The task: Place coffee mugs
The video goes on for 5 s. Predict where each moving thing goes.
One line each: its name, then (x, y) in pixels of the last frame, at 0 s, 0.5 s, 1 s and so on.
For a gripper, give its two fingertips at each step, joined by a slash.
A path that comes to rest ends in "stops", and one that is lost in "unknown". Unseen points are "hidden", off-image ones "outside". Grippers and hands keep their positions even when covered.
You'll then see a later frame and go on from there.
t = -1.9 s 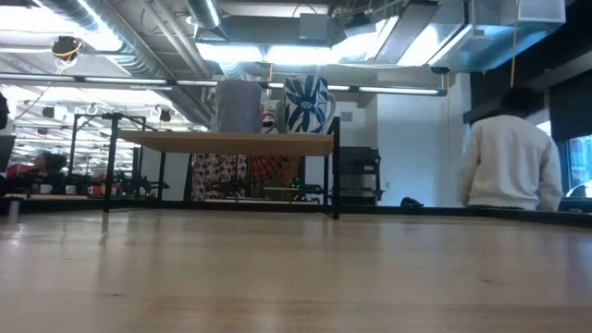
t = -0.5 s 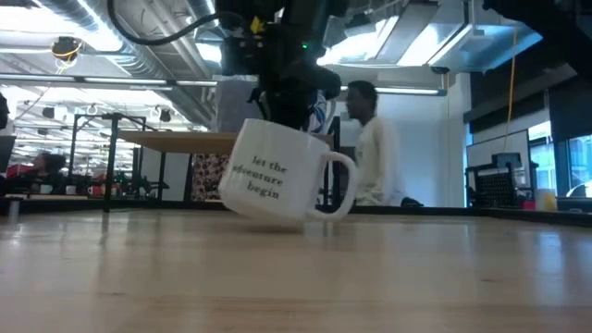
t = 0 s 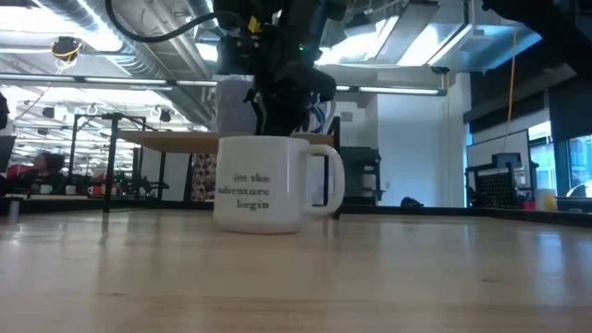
white mug with adventure slogan: (275, 185) (273, 185) (273, 185) (273, 185) (268, 169) (256, 130) (243, 91) (221, 58) (191, 45) (189, 80) (196, 108)
robot's left gripper: outside outside outside (228, 37)/(201, 20) (244, 129)/(215, 125) (244, 183)/(224, 183) (229, 154)/(228, 154) (219, 41)/(219, 40) (198, 50)/(199, 50) (198, 84)/(198, 83) (206, 113)/(207, 112)
robot's right gripper: (262, 156)/(260, 156) (250, 102)/(241, 106) (405, 19)/(388, 27) outside/(486, 3) outside outside outside outside outside outside outside

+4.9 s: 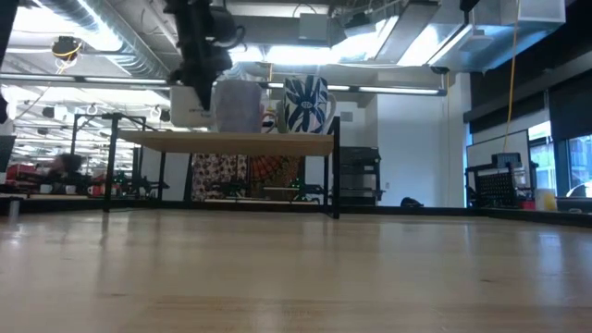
white mug with adventure slogan: (196, 106) (194, 112) (192, 118) stops
robot's left gripper: (207, 110)/(208, 110) (199, 128)/(199, 128) (202, 128)/(202, 127) (202, 128)/(203, 128) (204, 123)/(209, 121) (194, 83)/(200, 80) outside outside outside outside outside

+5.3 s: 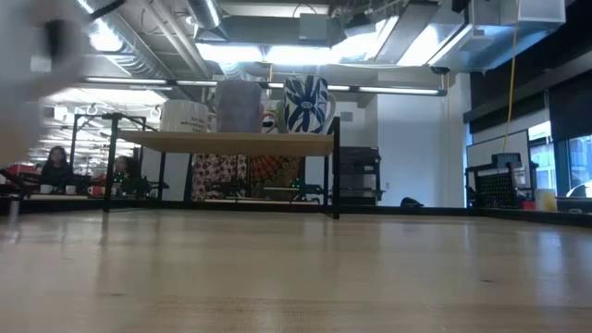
white mug with love you slogan: (9, 72) (137, 31) (169, 58) (171, 79) (173, 94) (173, 105) stops
robot's left gripper: outside (115, 73)/(116, 72) (146, 81)/(147, 81) (140, 95)/(142, 95) (152, 118)/(153, 118) (151, 119)/(152, 119) (152, 119)/(155, 120) (154, 115)/(163, 115) (155, 79)/(166, 74) outside outside
robot's right gripper: outside outside/(468, 5) outside/(466, 5) outside/(464, 5) outside/(465, 5) outside/(465, 6) outside/(465, 6) outside/(464, 4) outside/(450, 6) outside outside

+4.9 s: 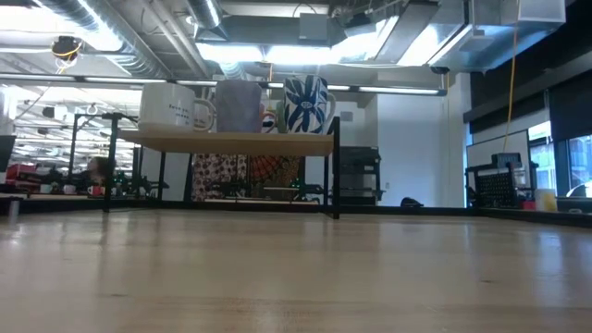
robot's left gripper: outside (186, 2)/outside (189, 9)/outside (175, 34)/(166, 11) (166, 50)/(155, 27) (168, 57)/(157, 35) (163, 72)/(151, 50) (163, 82)/(151, 63) (162, 93)/(151, 76) stops
robot's right gripper: outside outside outside/(502, 4) (505, 30)/(501, 35) (483, 71)/(480, 78) (477, 112)/(474, 114) stops

